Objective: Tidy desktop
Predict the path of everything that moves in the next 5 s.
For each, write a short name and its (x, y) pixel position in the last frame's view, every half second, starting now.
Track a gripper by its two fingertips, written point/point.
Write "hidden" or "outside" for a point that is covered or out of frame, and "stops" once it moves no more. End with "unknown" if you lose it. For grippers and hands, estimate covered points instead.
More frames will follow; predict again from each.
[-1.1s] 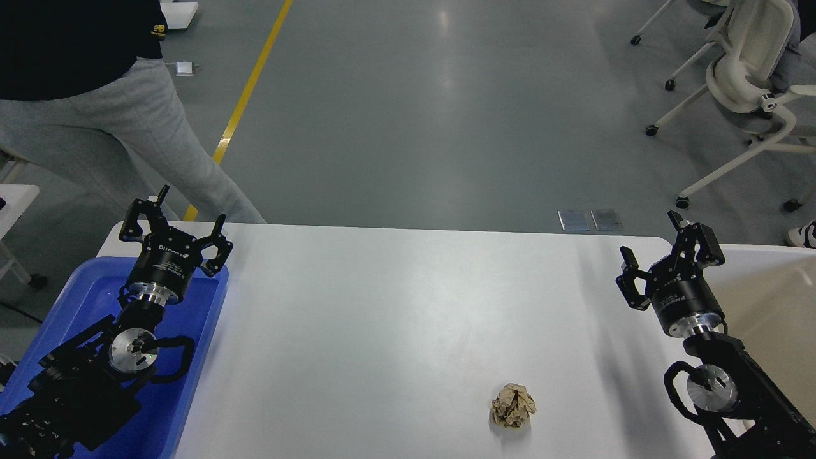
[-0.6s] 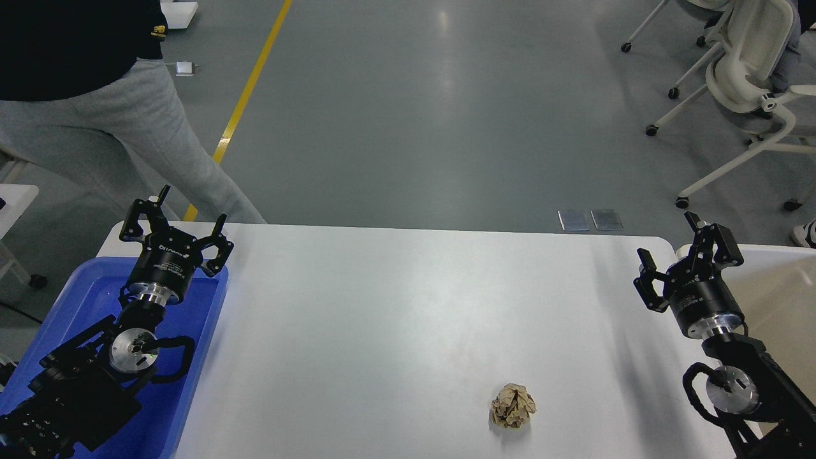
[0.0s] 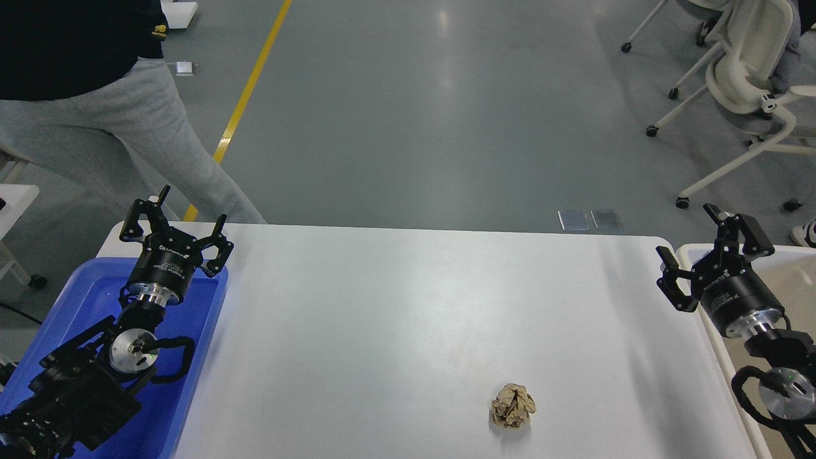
crumpled brown paper ball: (513, 407) (513, 407) (513, 407) (513, 407) (513, 407) (513, 407) (513, 406) (516, 394) (528, 360) (556, 297) (616, 238)
robot's right gripper: (713, 202)/(669, 239) (670, 210)/(650, 256) (580, 273)/(602, 302) (526, 352)/(565, 340) (494, 406)/(526, 374) (489, 415)/(520, 381) (486, 412)/(515, 381) (496, 399)/(496, 399) (509, 371)/(509, 371) (549, 275)/(549, 275) (587, 220)/(587, 220)

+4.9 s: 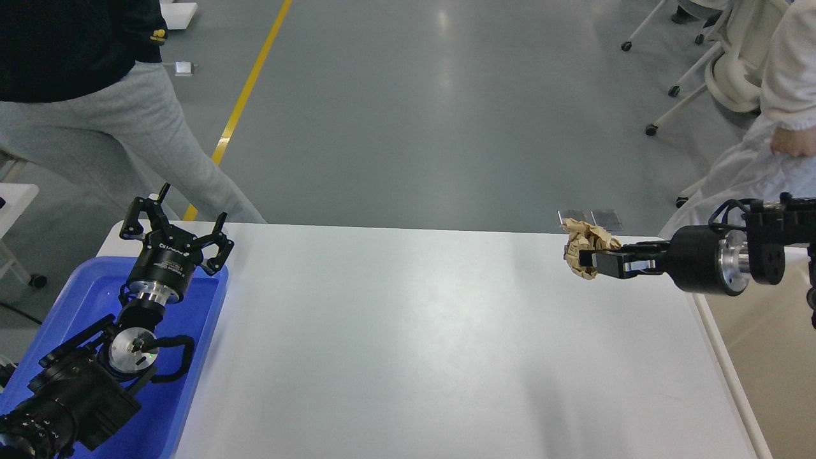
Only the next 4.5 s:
crumpled brown paper ball: (588, 247) (687, 216) (791, 243) (801, 297) (812, 350) (779, 380) hidden hidden hidden hidden
robot's right gripper: (578, 238)/(578, 238) (665, 183)/(665, 183) (801, 248)/(801, 248) outside outside outside outside outside (794, 196)/(746, 235) (738, 179)/(684, 211)

